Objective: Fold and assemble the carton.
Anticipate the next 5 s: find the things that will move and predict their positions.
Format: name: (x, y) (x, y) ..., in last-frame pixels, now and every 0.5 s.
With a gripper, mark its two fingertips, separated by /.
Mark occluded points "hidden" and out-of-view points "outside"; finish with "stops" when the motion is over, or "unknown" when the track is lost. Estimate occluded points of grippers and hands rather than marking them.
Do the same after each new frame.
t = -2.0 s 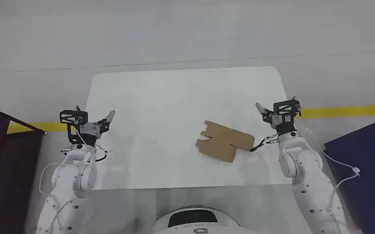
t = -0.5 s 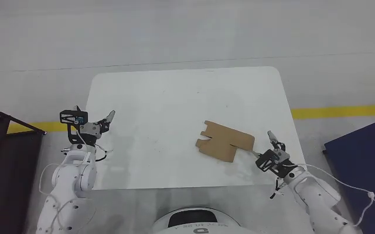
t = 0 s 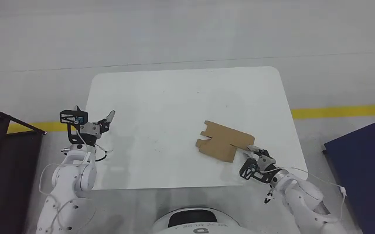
brown cardboard carton: (224, 141) (224, 141) (224, 138) (210, 130) (209, 130) (202, 106) (196, 102) (189, 109) (201, 95) (210, 87) (212, 88)
left gripper: (77, 106)/(114, 111) (77, 106)/(114, 111) (77, 106)/(114, 111) (77, 106)/(114, 111) (77, 106)/(114, 111) (77, 106)/(114, 111) (77, 106)/(114, 111) (77, 106)/(114, 111) (77, 106)/(114, 111) (77, 106)/(114, 111) (86, 107)/(120, 114)
right gripper: (242, 151)/(247, 146) (244, 144)/(246, 140) (240, 142)/(241, 138) (228, 135)/(229, 132) (227, 135)/(228, 132) (222, 110)/(224, 108) (217, 105)/(219, 102) (205, 116)/(207, 113) (207, 120)/(208, 118) (210, 122)/(211, 120) (212, 122)/(213, 119)

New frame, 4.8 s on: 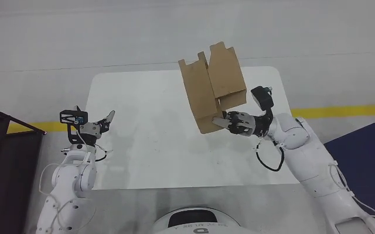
brown cardboard carton: (213, 86) (210, 91) (208, 95) (207, 96) (201, 102) (199, 107) (200, 108) (198, 102) (191, 91) (181, 80) (172, 68)
left gripper: (77, 106)/(114, 111) (98, 108)/(129, 119) (121, 111)/(145, 129) (138, 117)/(153, 137) (156, 125)/(133, 127) (171, 117)/(152, 117) (180, 115)/(176, 115) (180, 107)/(181, 105) (175, 97)/(176, 96) (170, 86)/(170, 87) (165, 76)/(164, 79)
right gripper: (213, 121)/(214, 118) (210, 123)/(211, 121) (208, 126)/(209, 123) (207, 127)/(208, 124) (204, 133)/(205, 130) (202, 137)/(204, 134) (203, 137)/(205, 135) (203, 139)/(206, 129) (216, 137)/(218, 120) (231, 133)/(233, 111) (246, 129)/(248, 102)

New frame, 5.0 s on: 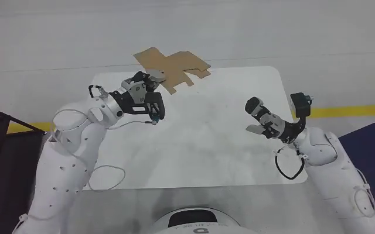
brown cardboard carton: (172, 68) (173, 63) (187, 74) (195, 87) (191, 81) (186, 83) (184, 89) (186, 97) (187, 97) (190, 96) (195, 94)
left gripper: (165, 76)/(164, 79) (166, 74)/(165, 77) (176, 94)/(175, 95) (179, 108)/(179, 108) (174, 103)/(174, 104) (169, 99)/(169, 99) (166, 98)/(166, 99) (172, 109)/(173, 109) (174, 111)/(175, 111) (176, 111)/(177, 111) (168, 100)/(170, 103)
right gripper: (246, 129)/(248, 102) (246, 129)/(248, 102) (246, 129)/(248, 102) (246, 129)/(248, 102) (246, 129)/(248, 102) (246, 129)/(248, 102) (244, 127)/(245, 102) (230, 121)/(229, 103) (218, 119)/(215, 108) (214, 115)/(213, 109) (215, 111)/(215, 110)

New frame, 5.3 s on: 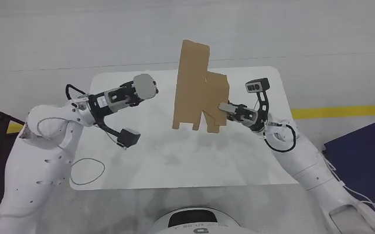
brown cardboard carton: (199, 88) (209, 83) (205, 84) (194, 88) (192, 90) (188, 102) (186, 111) (182, 118) (181, 122) (169, 102) (155, 76)
left gripper: (155, 84)/(158, 91) (117, 58)/(146, 91) (112, 63)/(144, 95) (111, 67)/(144, 99) (111, 64)/(145, 102) (137, 84)/(152, 120) (155, 98)/(159, 117) (166, 108)/(168, 131) (173, 122)/(174, 128) (157, 101)/(159, 105) (138, 75)/(141, 80)
right gripper: (219, 106)/(219, 108) (228, 101)/(227, 104) (223, 97)/(220, 101) (211, 97)/(208, 100) (209, 97)/(207, 101) (205, 107)/(204, 111) (203, 114)/(202, 118) (197, 121)/(196, 125) (195, 123)/(193, 127) (214, 109)/(201, 123) (240, 89)/(212, 115)

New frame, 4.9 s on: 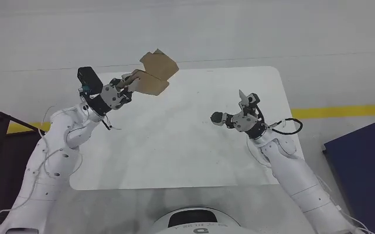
brown cardboard carton: (154, 73) (160, 88) (171, 105) (174, 108) (180, 110) (193, 110) (194, 111) (191, 119) stops
left gripper: (137, 73)/(140, 78) (141, 87)/(145, 90) (154, 99)/(155, 98) (159, 104)/(161, 102) (159, 105)/(160, 103) (144, 99)/(141, 97) (137, 97)/(131, 91) (160, 116)/(147, 113) (167, 119)/(162, 117) (168, 120)/(166, 120) (168, 123)/(166, 123)
right gripper: (240, 90)/(212, 117) (243, 86)/(214, 108) (214, 99)/(207, 103) (200, 106)/(198, 107) (200, 108)/(199, 109) (212, 105)/(211, 106) (212, 105)/(212, 106) (209, 111)/(208, 112) (209, 111)/(208, 113) (210, 112)/(210, 113) (215, 107)/(214, 108)

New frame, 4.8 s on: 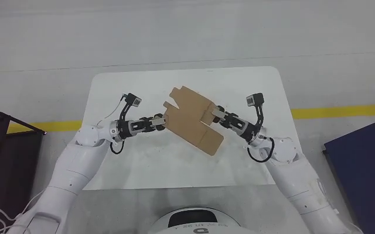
brown cardboard carton: (192, 119) (191, 122) (185, 122) (182, 120) (182, 105) (182, 106) (181, 106) (180, 106) (182, 109) (181, 112) (184, 113)
left gripper: (168, 121)/(165, 121) (169, 126)/(168, 126) (165, 121)/(164, 121) (166, 115)/(166, 114) (163, 106)/(161, 106) (163, 109)/(161, 108) (162, 110)/(160, 109) stops
right gripper: (212, 111)/(211, 111) (219, 101)/(218, 104) (202, 117)/(206, 114) (194, 125)/(199, 121) (217, 105)/(213, 112) (208, 106)/(203, 113) (206, 106)/(200, 113) (210, 106)/(204, 112) (198, 112)/(195, 115) (198, 117)/(195, 121) (197, 117)/(196, 120)

